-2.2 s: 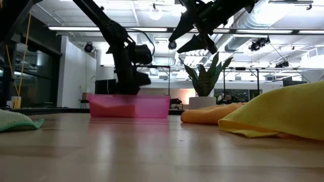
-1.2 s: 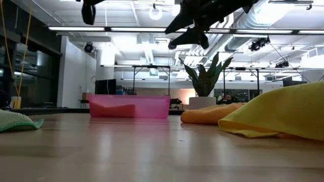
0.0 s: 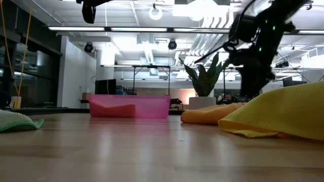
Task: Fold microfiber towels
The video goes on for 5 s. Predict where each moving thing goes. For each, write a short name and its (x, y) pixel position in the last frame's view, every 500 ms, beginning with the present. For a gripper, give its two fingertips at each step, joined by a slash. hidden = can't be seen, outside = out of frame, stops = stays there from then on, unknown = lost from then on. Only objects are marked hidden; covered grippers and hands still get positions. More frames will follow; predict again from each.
orange microfiber towel: (237, 116) (237, 116) (237, 116) (230, 100) (215, 78) (207, 84) (198, 90) (185, 95) (166, 96) (154, 99) (155, 99)
robot's left gripper: outside outside outside (127, 9)/(128, 6) (158, 39)/(161, 24) (173, 46)/(174, 31) (172, 46)/(173, 30) (172, 40)/(172, 39) (136, 47)/(136, 47) (135, 53)/(135, 53) (136, 53)/(136, 53)
robot's right gripper: (241, 98)/(247, 99) (241, 116)/(246, 118) (232, 107)/(233, 107) (208, 51)/(208, 51) outside (189, 30)/(189, 30) (168, 31)/(168, 31) (168, 31)/(168, 31) (225, 61)/(222, 68) (226, 92)/(221, 99) (229, 120)/(226, 122)

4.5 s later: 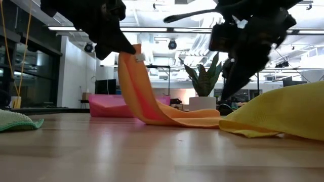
orange microfiber towel: (154, 99) (155, 99) (156, 99) (156, 99) (156, 99) (163, 94) (164, 73) (154, 51) (158, 55) (162, 70) (156, 80)
robot's left gripper: (135, 53)/(135, 53) (136, 53)/(136, 53) (136, 53)/(136, 53) (136, 53)/(136, 53) (136, 53)/(136, 53) (136, 53)/(136, 53) (126, 12)/(126, 12) outside (118, 2)/(118, 2) (115, 15)/(115, 15) (67, 41)/(67, 41)
robot's right gripper: (226, 92)/(221, 99) (229, 120)/(226, 122) (242, 120)/(237, 121) (227, 118)/(222, 117) (226, 128)/(220, 125) (222, 122)/(222, 122) (196, 20)/(196, 20) outside outside (219, 5)/(219, 5) (240, 23)/(240, 23)

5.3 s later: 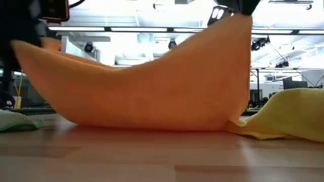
orange microfiber towel: (154, 86) (154, 66) (147, 82) (139, 98) (138, 104) (144, 109) (147, 107) (149, 110) (149, 110) (145, 115) (144, 120)
robot's left gripper: (35, 46)/(35, 46) (12, 40)/(12, 40) (68, 36)/(68, 36) (92, 62)/(92, 62) (102, 73)/(102, 73) (107, 87)/(107, 87) (108, 86)/(108, 86) (106, 95)/(106, 95) (105, 96)/(106, 96) (105, 97)/(107, 98) (104, 86)/(109, 87)
robot's right gripper: (254, 13)/(254, 13) outside (237, 35)/(237, 35) (210, 69)/(210, 69) (219, 92)/(219, 92) (224, 91)/(224, 91) (220, 90)/(220, 90) (215, 89)/(215, 89) (213, 89)/(213, 89) (209, 88)/(212, 89) (208, 86)/(216, 89)

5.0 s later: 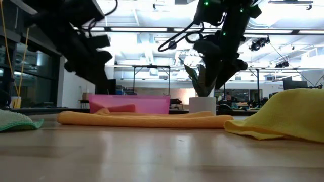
orange microfiber towel: (144, 120) (144, 120) (144, 120) (144, 120) (145, 120) (146, 120) (147, 120) (147, 120) (148, 120) (149, 120) (151, 121)
robot's left gripper: (104, 86)/(109, 87) (112, 45)/(113, 35) (79, 65)/(69, 58) (71, 104)/(56, 107) (69, 120)/(56, 125) (68, 121)/(67, 122) stops
robot's right gripper: (208, 86)/(216, 89) (228, 89)/(232, 96) (211, 45)/(207, 60) (212, 78)/(208, 84) (217, 84)/(213, 88) (231, 96)/(220, 99) (230, 126)/(220, 123) (220, 119)/(215, 119) (233, 125)/(226, 123) (238, 125)/(230, 124) (225, 111)/(220, 111)

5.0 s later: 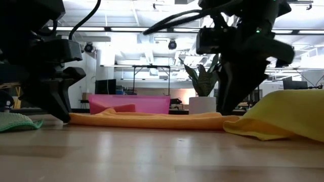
orange microfiber towel: (151, 121) (147, 120) (144, 119) (144, 119) (144, 119) (144, 119) (139, 116) (134, 112) (138, 110) (141, 109) (141, 109)
robot's left gripper: (69, 121)/(69, 121) (69, 121)/(69, 121) (71, 120)/(71, 120) (71, 120)/(71, 120) (70, 120)/(70, 120) (70, 120)/(70, 120) (60, 124)/(60, 124) (47, 100)/(47, 100) (79, 96)/(79, 96) (76, 104)/(76, 104) (78, 103)/(78, 103)
robot's right gripper: (225, 111)/(220, 111) (215, 120)/(212, 118) (200, 115)/(200, 113) (217, 105)/(211, 105) (219, 114)/(212, 112) (222, 125)/(216, 122) (225, 125)/(224, 125) (222, 93)/(222, 93) (203, 94)/(203, 94) (202, 96)/(202, 96) (201, 97)/(201, 97)

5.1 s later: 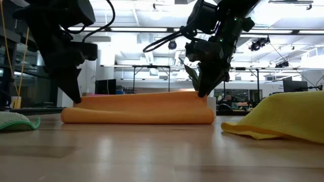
orange microfiber towel: (141, 109) (144, 112) (139, 116) (139, 116) (139, 116) (139, 116) (139, 116) (138, 116) (137, 116) (152, 116) (179, 115)
robot's left gripper: (78, 103)/(78, 103) (80, 103)/(80, 104) (90, 78)/(92, 76) (107, 41)/(107, 29) (103, 47)/(104, 35) (97, 64)/(99, 56) (100, 45)/(103, 36) stops
robot's right gripper: (201, 97)/(201, 97) (200, 96)/(201, 97) (199, 86)/(202, 89) (216, 77)/(222, 90) (213, 78)/(222, 92) (216, 81)/(227, 95) (201, 102)/(213, 109) (198, 116)/(213, 121) (194, 117)/(208, 123) (203, 122)/(207, 123) (243, 105)/(243, 105)

